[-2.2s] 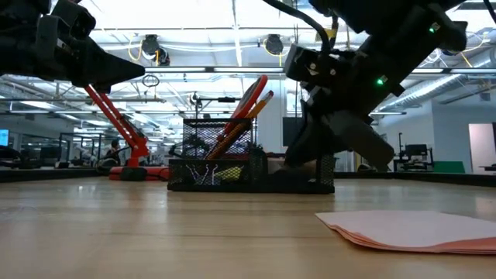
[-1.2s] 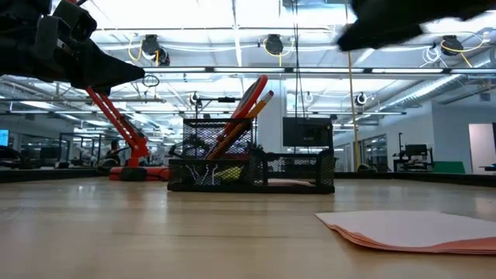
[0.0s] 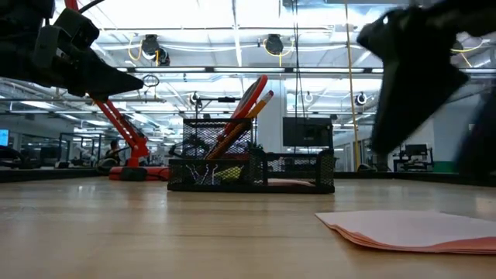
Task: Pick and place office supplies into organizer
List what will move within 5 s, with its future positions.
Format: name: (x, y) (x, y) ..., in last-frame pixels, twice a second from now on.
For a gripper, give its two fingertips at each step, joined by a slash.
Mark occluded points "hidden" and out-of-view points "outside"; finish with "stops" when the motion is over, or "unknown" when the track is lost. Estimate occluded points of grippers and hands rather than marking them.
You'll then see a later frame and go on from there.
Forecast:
pink sticky note pad: (422, 230) (415, 228) (415, 229) (392, 223) (369, 217) (377, 215) (383, 214) (383, 214) (383, 214) (384, 216) (391, 223)
robot's left gripper: (144, 85)/(143, 84) (144, 85)/(143, 84) (144, 86)/(143, 85) (144, 87)/(143, 86) (144, 87)/(143, 86) (144, 87)/(143, 86) (144, 86)/(143, 85) (144, 88)/(142, 87) (141, 98)/(140, 97) stops
robot's right gripper: (449, 153)/(380, 142) (466, 229)/(391, 190) outside/(398, 152) (470, 249)/(408, 200) (426, 217)/(420, 212) (361, 74)/(361, 74) (376, 110)/(372, 108) (417, 161)/(350, 158) (381, 184)/(325, 187) (421, 248)/(365, 237) (450, 275)/(381, 247)

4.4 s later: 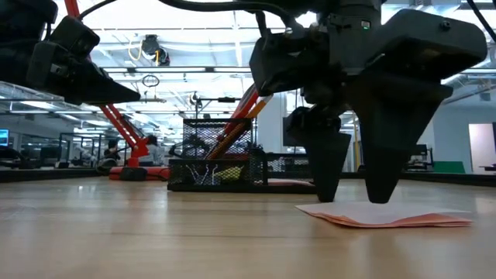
pink sticky note pad: (383, 215) (390, 221) (396, 228) (399, 231) (399, 231) (401, 232) (408, 241) (401, 245) (365, 215) (366, 210) (367, 204)
robot's right gripper: (414, 241)/(356, 232) (444, 272)/(379, 246) (444, 142)/(371, 164) (441, 159)/(353, 175) (456, 143)/(338, 180) (418, 139)/(329, 176) (437, 249)/(342, 212) outside/(383, 241) (395, 230)/(361, 194) (363, 179)/(336, 160) (409, 225)/(376, 197)

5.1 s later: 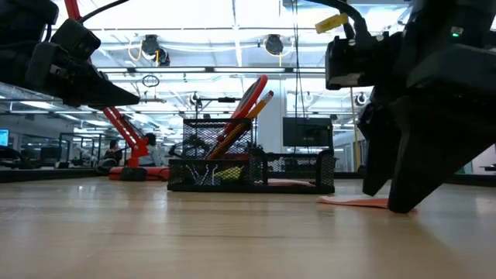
pink sticky note pad: (367, 203) (370, 187) (343, 157) (297, 117) (290, 141) (279, 144) (288, 181) (288, 181) (299, 181) stops
black mesh desk organizer: (246, 163) (246, 163) (246, 163) (246, 163) (246, 163) (246, 163) (246, 163) (246, 163) (257, 163) stops
robot's left gripper: (140, 101)/(139, 100) (140, 100)/(139, 100) (140, 101)/(139, 100) (140, 101)/(139, 100) (140, 102)/(139, 101) (140, 102)/(139, 101) (140, 102)/(139, 101) (140, 102)/(139, 101) (140, 102)/(139, 101) (140, 102)/(139, 102) (136, 78)/(135, 78)
robot's right gripper: (426, 247)/(392, 216) (428, 255)/(410, 239) (370, 167)/(366, 166) (296, 102)/(294, 100) (299, 152)/(297, 150) (296, 155)/(291, 147) (293, 153)/(288, 146) (285, 153)/(284, 153) (289, 169)/(289, 169) (248, 98)/(248, 98) (261, 30)/(261, 30)

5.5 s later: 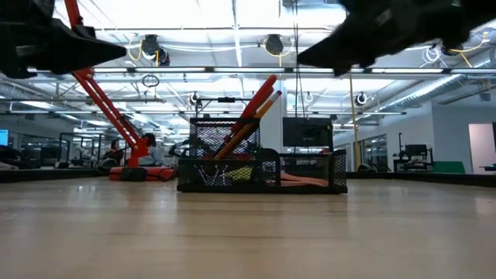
robot's left gripper: (126, 50)/(125, 50) (132, 64)/(130, 65) (131, 64)/(129, 64) (118, 59)/(116, 59) (114, 62)/(112, 62) (111, 65)/(109, 64) (111, 48)/(109, 47) (115, 52)/(113, 51) (116, 67)/(115, 66) stops
robot's right gripper: (295, 61)/(295, 61) (340, 69)/(340, 69) (355, 78)/(355, 78) (372, 65)/(372, 65) (380, 53)/(380, 53) (388, 51)/(388, 51) (398, 41)/(398, 41) (404, 39)/(404, 39) (410, 37)/(410, 37) stops

